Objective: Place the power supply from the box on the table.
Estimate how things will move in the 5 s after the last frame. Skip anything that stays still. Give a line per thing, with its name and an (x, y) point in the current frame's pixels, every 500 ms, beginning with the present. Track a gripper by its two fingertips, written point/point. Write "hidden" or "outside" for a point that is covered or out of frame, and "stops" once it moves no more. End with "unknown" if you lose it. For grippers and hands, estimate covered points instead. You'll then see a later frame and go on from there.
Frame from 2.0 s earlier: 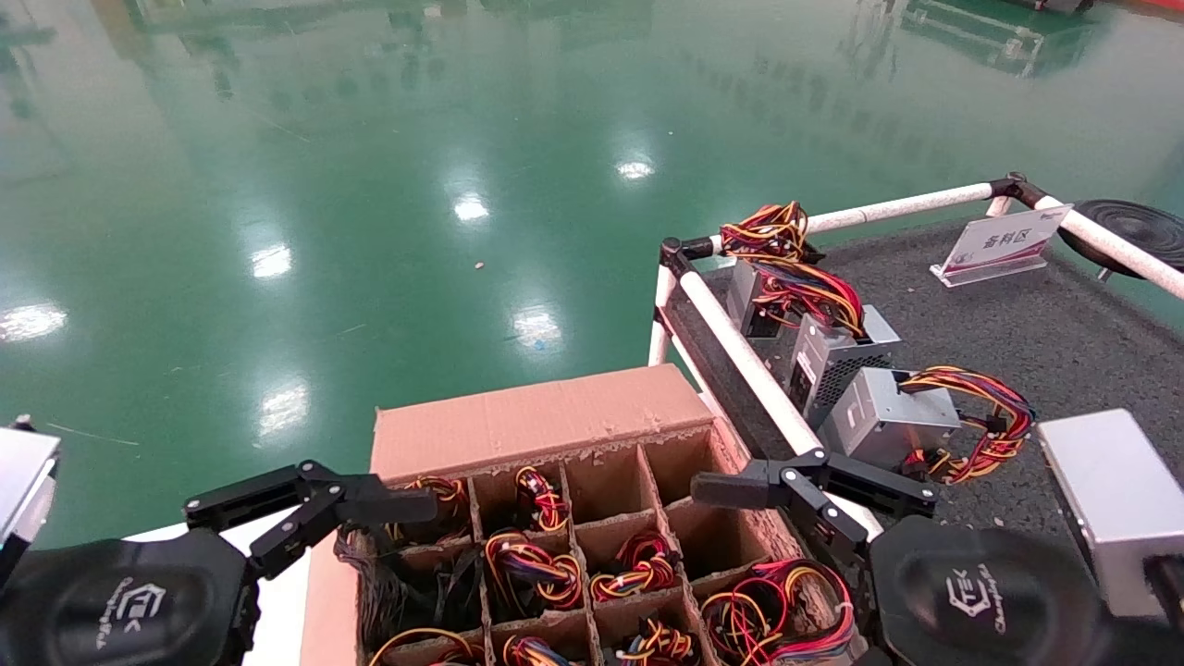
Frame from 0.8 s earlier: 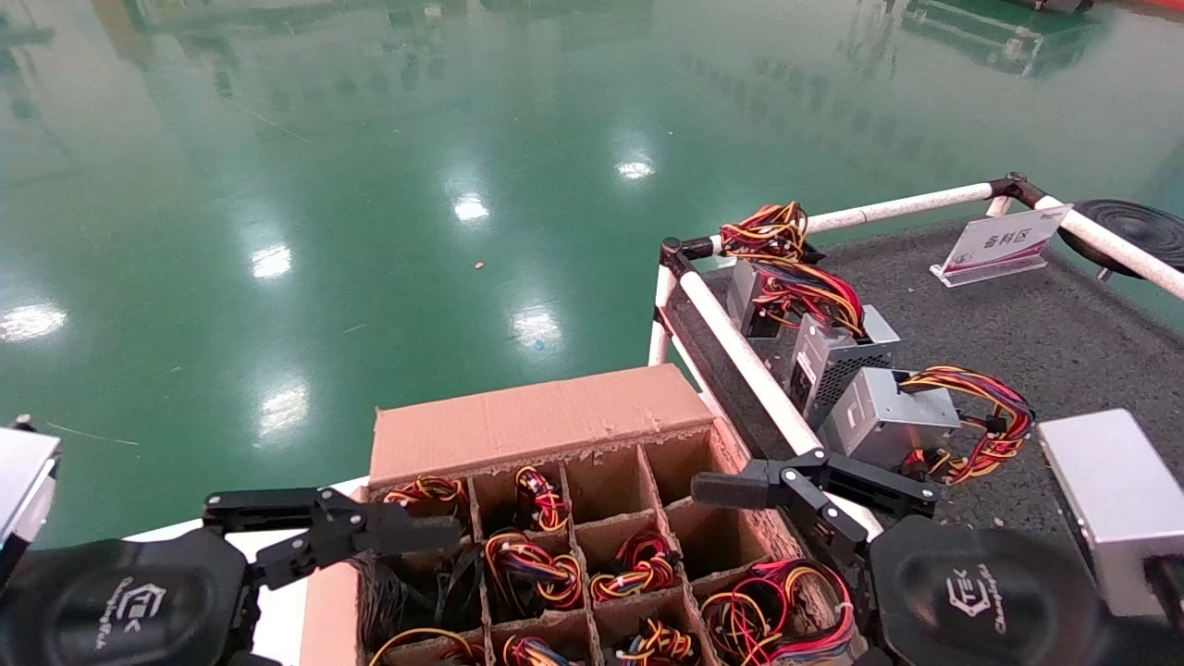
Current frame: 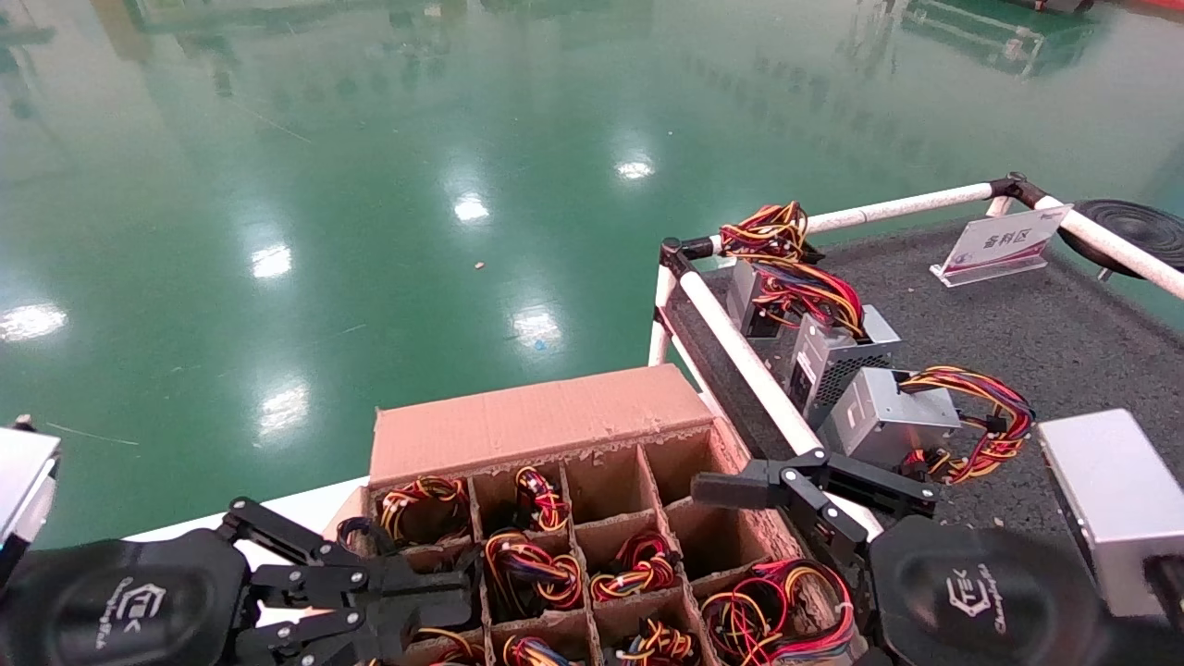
grey power supply with cables: (762, 622) (762, 622) (762, 622) (762, 622) (762, 622) (762, 622) (762, 622) (762, 622) (752, 582) (742, 542) (727, 450)
left gripper: (474, 586)/(474, 609) (474, 586)/(474, 609) (467, 556)/(464, 641) (450, 522)/(441, 664) (436, 507)/(423, 664) stops
right gripper: (694, 488)/(709, 664) (694, 488)/(709, 664) (683, 534)/(670, 664) (746, 536)/(706, 651) (821, 528)/(777, 623) (810, 542)/(770, 631) (797, 555)/(768, 622) (781, 562)/(768, 588) (755, 403)/(742, 425) (729, 244)/(717, 261) (782, 89)/(769, 98)

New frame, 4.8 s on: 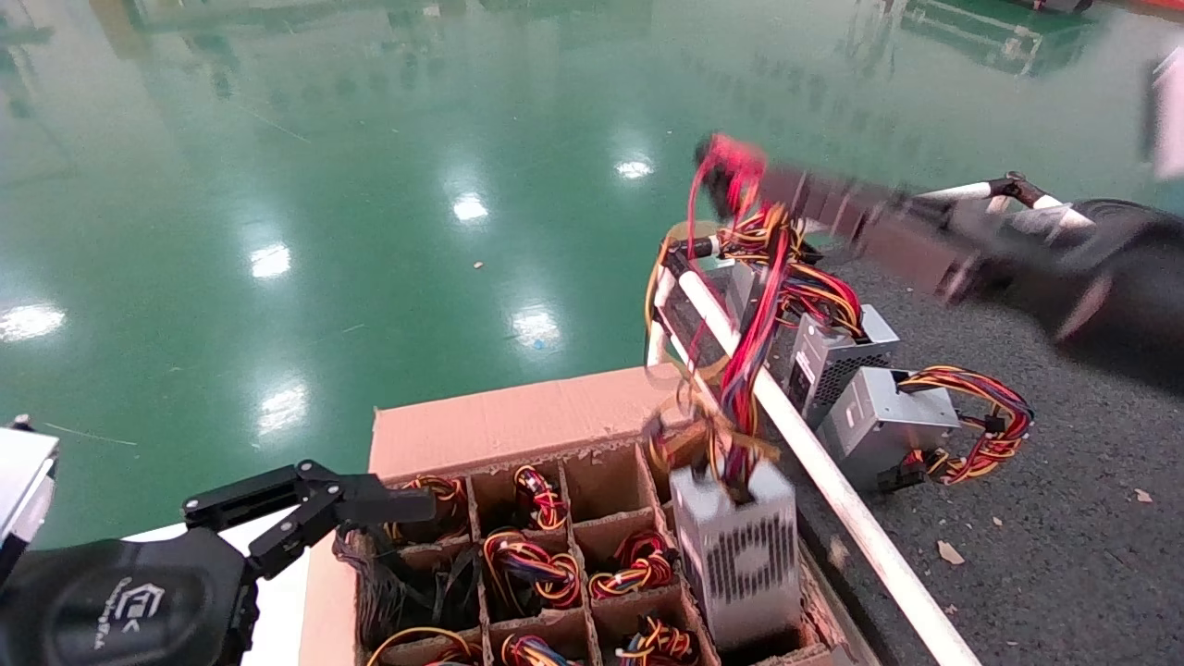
grey power supply with cables: (736, 518) (714, 348) (884, 307) (1003, 255) (957, 193) (1027, 245) (965, 265) (919, 258) (867, 243) (837, 246) (834, 256)
right gripper: (714, 148)/(701, 163) (884, 0)/(870, 0) (1013, 0)/(999, 0) (1120, 0)/(1107, 0) (1140, 0)/(1127, 0) (1134, 5)/(1123, 6) (1059, 28)/(1048, 35) (999, 17)/(989, 26) (948, 1)/(938, 8) (905, 8)/(895, 16) (886, 31)/(877, 40)

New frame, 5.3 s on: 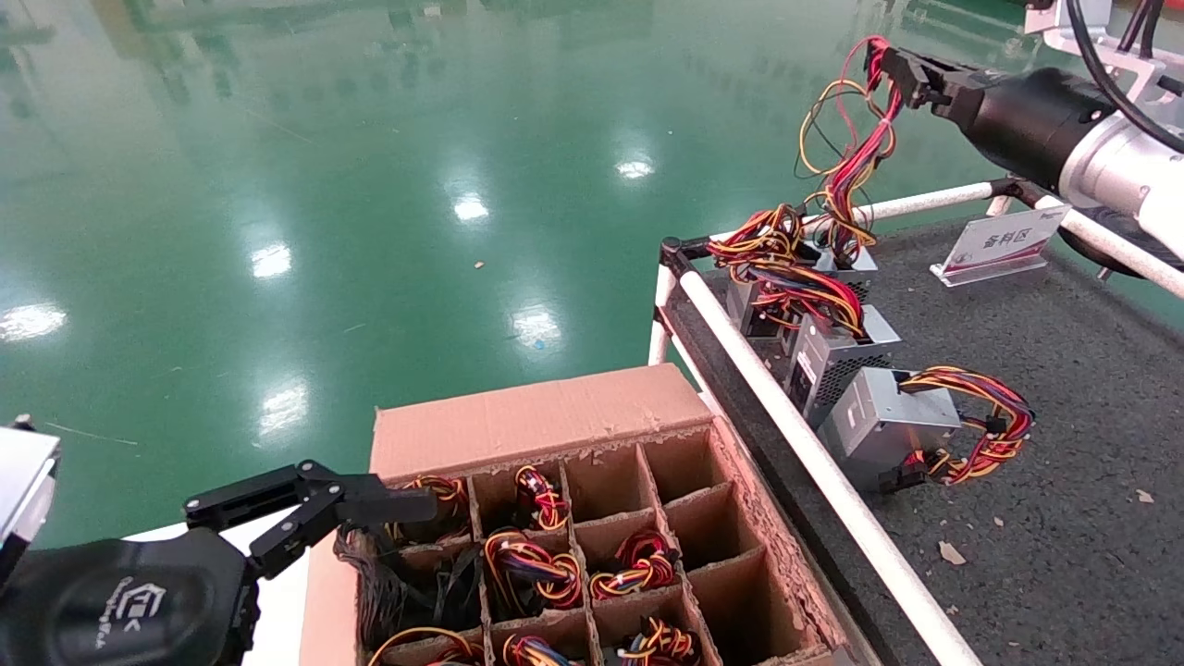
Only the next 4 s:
right gripper: (882, 50)/(873, 57) (914, 55)/(871, 59) (936, 55)/(860, 59) (919, 70)/(838, 81) (857, 130)/(786, 174) (769, 300)/(738, 411) (690, 492)/(706, 664) (686, 519)/(704, 664) (690, 499)/(707, 664)

